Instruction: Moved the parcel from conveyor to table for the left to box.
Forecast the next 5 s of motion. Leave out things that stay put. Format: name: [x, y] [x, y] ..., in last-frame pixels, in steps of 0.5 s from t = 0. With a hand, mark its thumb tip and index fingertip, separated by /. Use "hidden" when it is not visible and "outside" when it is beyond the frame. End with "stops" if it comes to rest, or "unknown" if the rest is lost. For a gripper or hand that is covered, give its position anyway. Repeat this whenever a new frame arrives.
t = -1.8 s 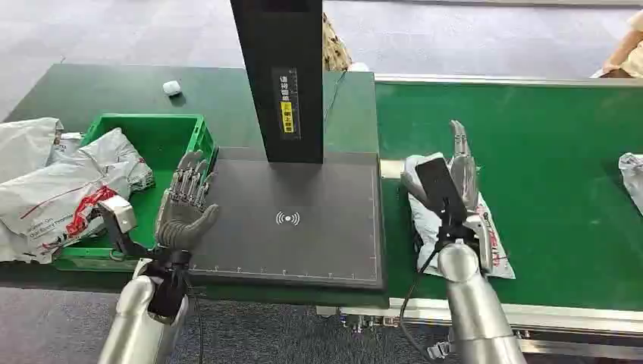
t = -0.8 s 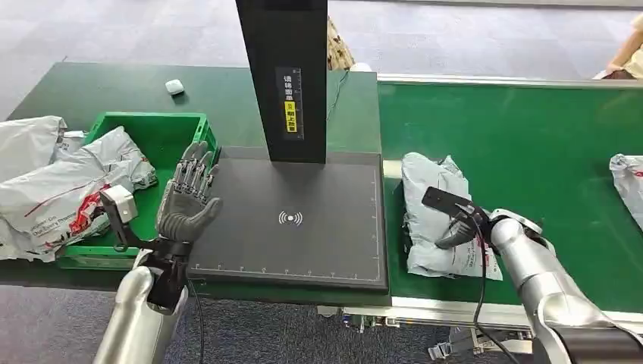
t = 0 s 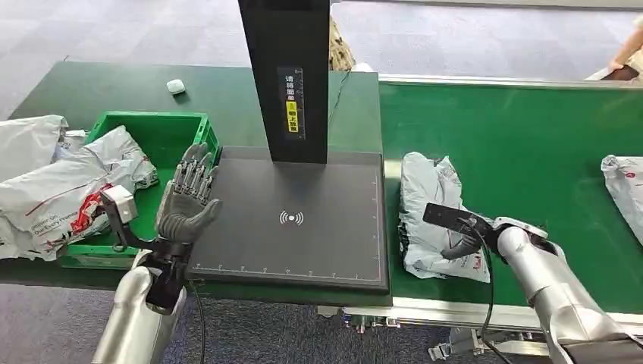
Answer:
crumpled grey parcel bag: [438, 218] [440, 218] [460, 174] [501, 143] [557, 121] [365, 134] [318, 178] [307, 218] [307, 216] stops
white parcel bag with red print: [68, 194] [68, 194] [68, 194] [68, 194] [68, 194] [68, 194] [68, 194] [68, 194] [56, 139] hidden hidden
flat white parcel bag with red logo: [639, 202] [638, 205] [637, 207] [636, 209] [635, 211] [631, 214] [627, 214] [622, 215] [617, 215] [612, 215] [608, 214]
left robot hand: [219, 202]/[206, 144] [218, 202]/[206, 146] [212, 209]/[198, 154] [208, 208]/[193, 152] [207, 202]/[190, 143] [203, 191]/[184, 132] [193, 188]/[174, 131] [187, 186]/[167, 131] [190, 187]/[169, 133] [191, 187]/[170, 134] [218, 188]/[208, 136]
right robot hand: [443, 254]/[444, 221] [450, 241]/[449, 212] [466, 189]/[483, 166] [504, 157]/[532, 142] [557, 139]/[591, 132] [390, 145]/[399, 115] [336, 185]/[330, 158] [316, 229]/[305, 209] [317, 219]/[305, 191] [320, 199]/[314, 143] [341, 184]/[355, 116]
human hand: outside outside outside outside outside outside outside [183, 63]/[166, 75] [133, 82]/[112, 76] outside outside

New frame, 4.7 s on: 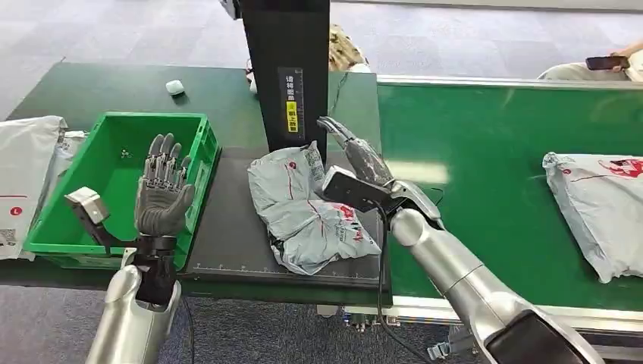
crumpled grey parcel bag: [306, 212] [307, 212] [308, 212] [307, 212] [306, 211] [292, 207] [238, 177] [139, 115] [80, 119] stops
flat white parcel bag with red logo: [611, 214] [606, 214] [602, 214] [597, 214] [592, 214] [587, 214] [583, 214] [578, 214] [573, 214] [568, 214] [563, 214]
left robot hand: [191, 187]/[171, 134] [236, 189]/[233, 138] [281, 191]/[295, 142] [311, 221]/[340, 186] [309, 228]/[332, 197] [295, 221]/[310, 192] [257, 193]/[255, 163] [197, 149]/[167, 117] [130, 132]/[83, 103] stops
right robot hand: [321, 191]/[320, 120] [355, 179]/[379, 114] [388, 167]/[437, 108] [398, 161]/[452, 106] [401, 158]/[457, 107] [411, 159]/[469, 110] [427, 164]/[490, 114] [447, 169]/[515, 118] stops

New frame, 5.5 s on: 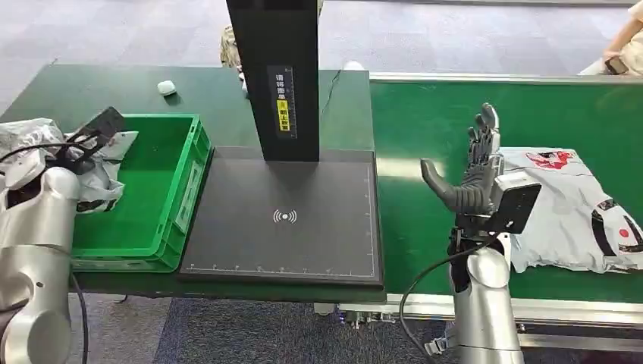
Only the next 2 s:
crumpled grey parcel bag: [58, 166] [61, 167] [64, 167] [90, 173] [90, 175]
flat white parcel bag with red logo: [553, 210] [550, 210] [547, 210] [542, 210] [537, 210]
left robot hand: [92, 159]/[58, 139] [102, 160]/[66, 138] [115, 159]/[77, 131] [146, 148]/[107, 103] [169, 140]/[134, 87]
right robot hand: [424, 160]/[486, 104] [418, 158]/[478, 102] [413, 157]/[472, 101] [416, 157]/[475, 102] [418, 158]/[477, 104]

